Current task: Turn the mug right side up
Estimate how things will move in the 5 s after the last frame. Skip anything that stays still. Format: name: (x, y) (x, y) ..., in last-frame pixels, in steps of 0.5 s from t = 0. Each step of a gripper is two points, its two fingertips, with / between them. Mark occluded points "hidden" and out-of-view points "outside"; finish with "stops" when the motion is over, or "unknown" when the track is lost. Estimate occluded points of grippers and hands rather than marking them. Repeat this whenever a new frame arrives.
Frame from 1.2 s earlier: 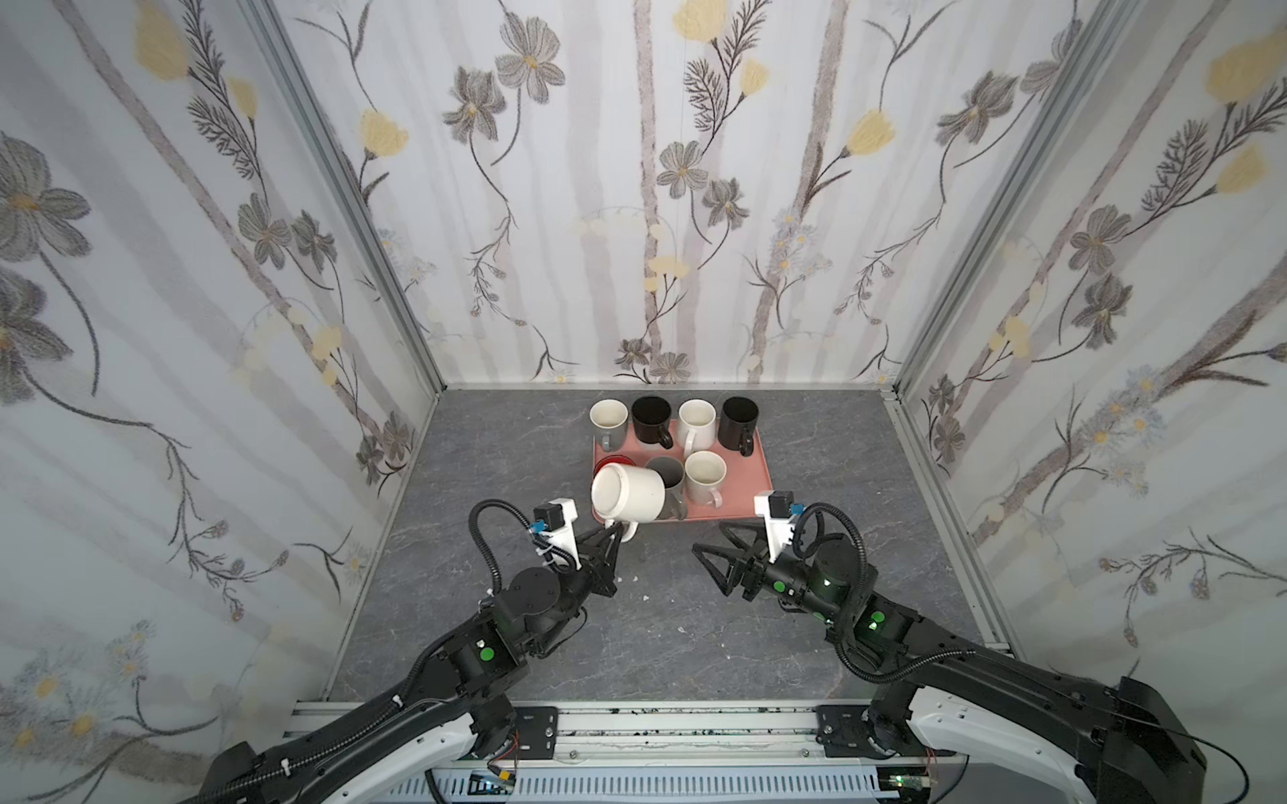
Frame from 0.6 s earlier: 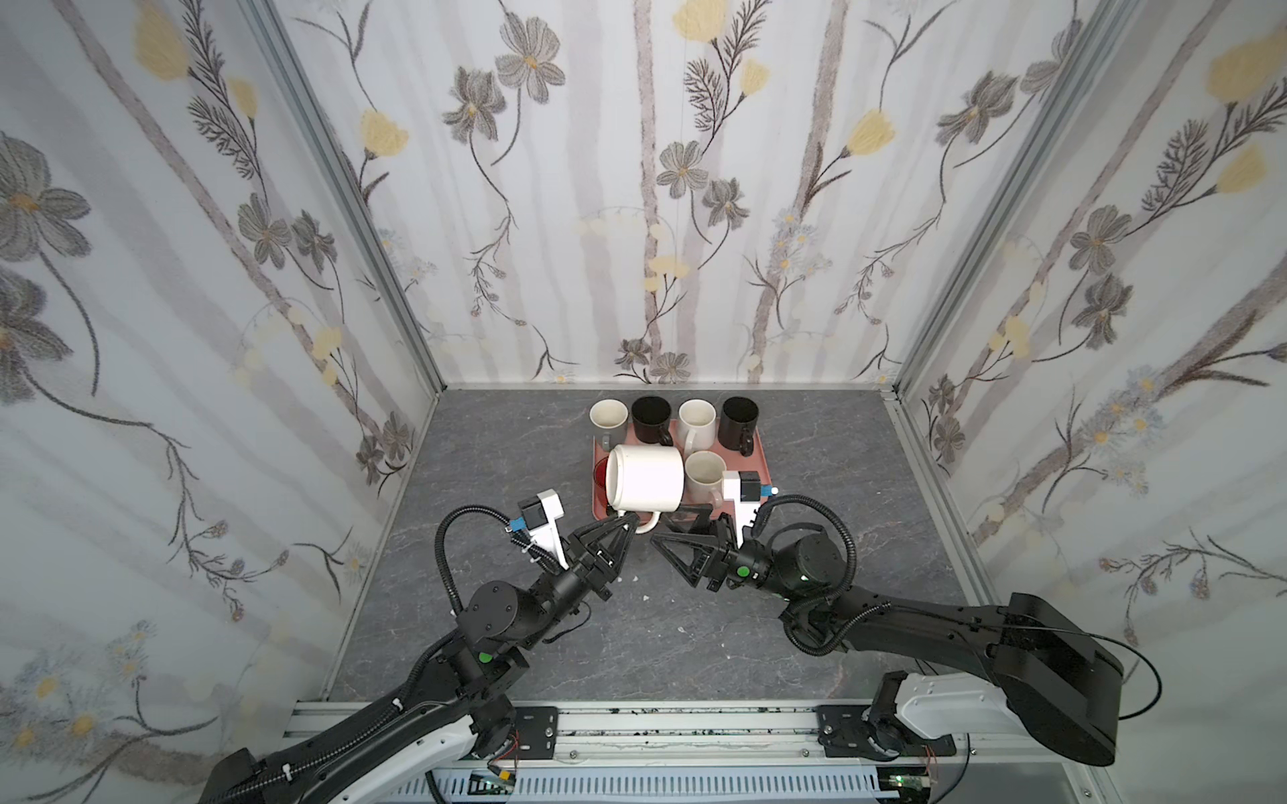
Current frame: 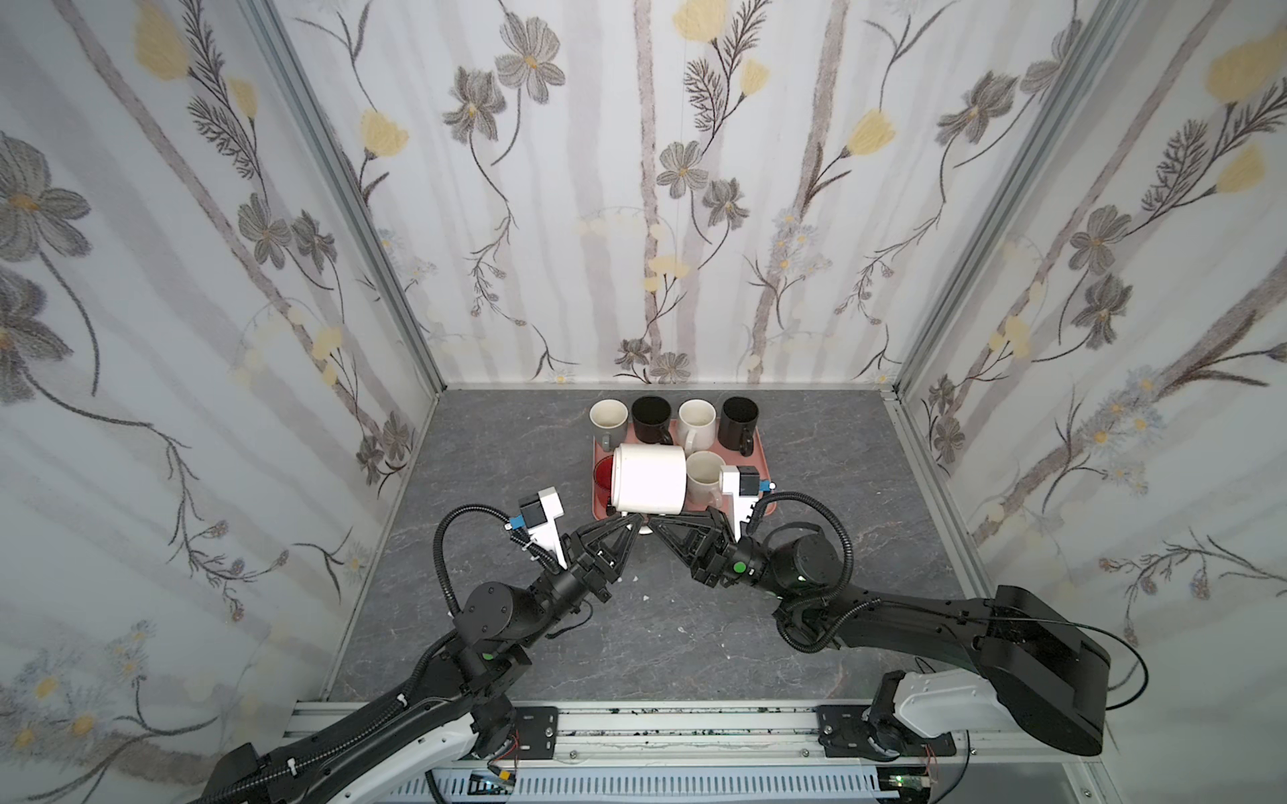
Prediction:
white mug with red interior: (650, 482) (691, 487) (746, 484) stops
robot's left gripper: (636, 512)/(637, 514) (601, 508)/(626, 521) (573, 536)/(609, 535) (566, 543)/(602, 539) (565, 544)/(601, 539) (563, 539)/(599, 535) (538, 519)/(584, 505) (503, 471)/(552, 452) (465, 496)/(514, 480) (476, 502)/(524, 492) (467, 497)/(516, 482)
robot's right gripper: (649, 520)/(649, 519) (684, 525)/(685, 524) (766, 515)/(769, 516) (768, 493)/(771, 493) (763, 506)/(766, 505) (754, 492)/(786, 488) (773, 501)/(821, 501) (797, 490)/(847, 499) (802, 488)/(852, 500) (806, 486)/(857, 497) (852, 503)/(905, 518)

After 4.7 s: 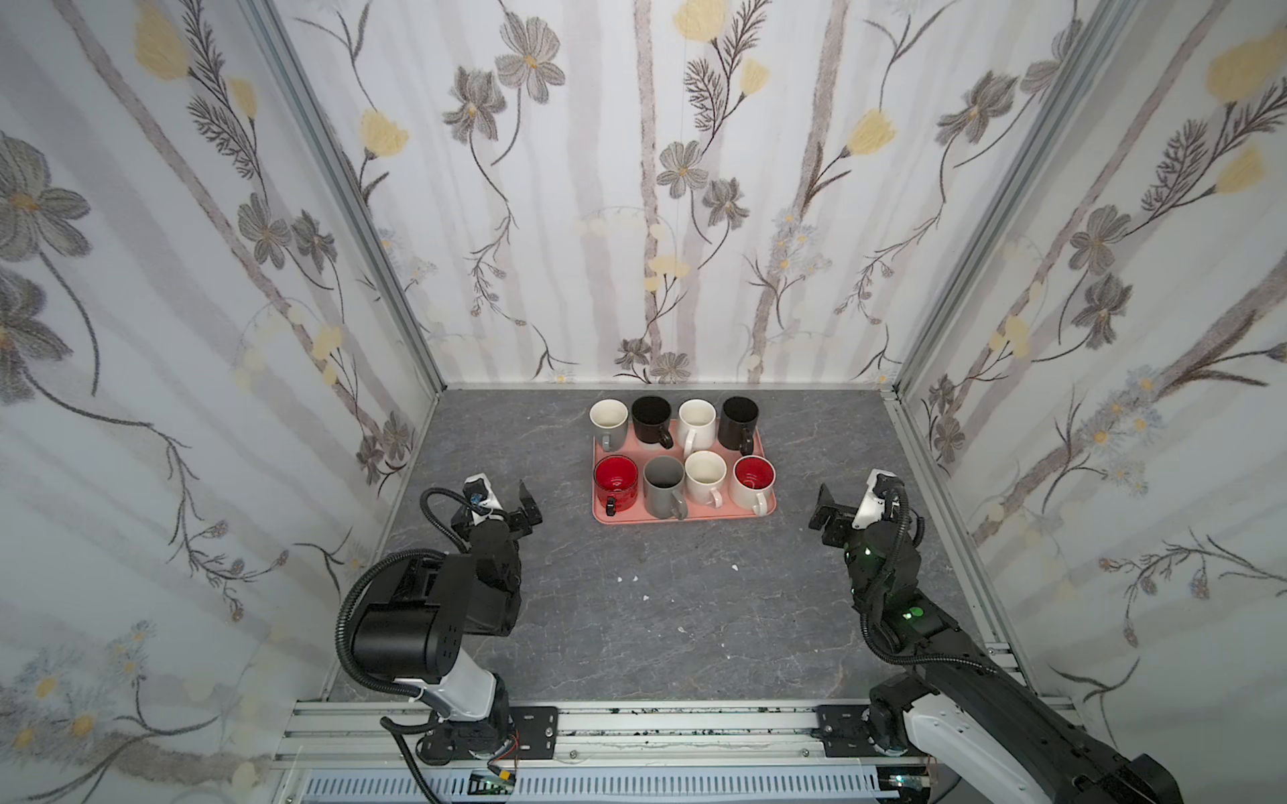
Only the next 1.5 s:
robot's right gripper: (823, 486)/(877, 498) (850, 499)/(901, 511) (844, 484)/(893, 494) (842, 485)/(891, 496)

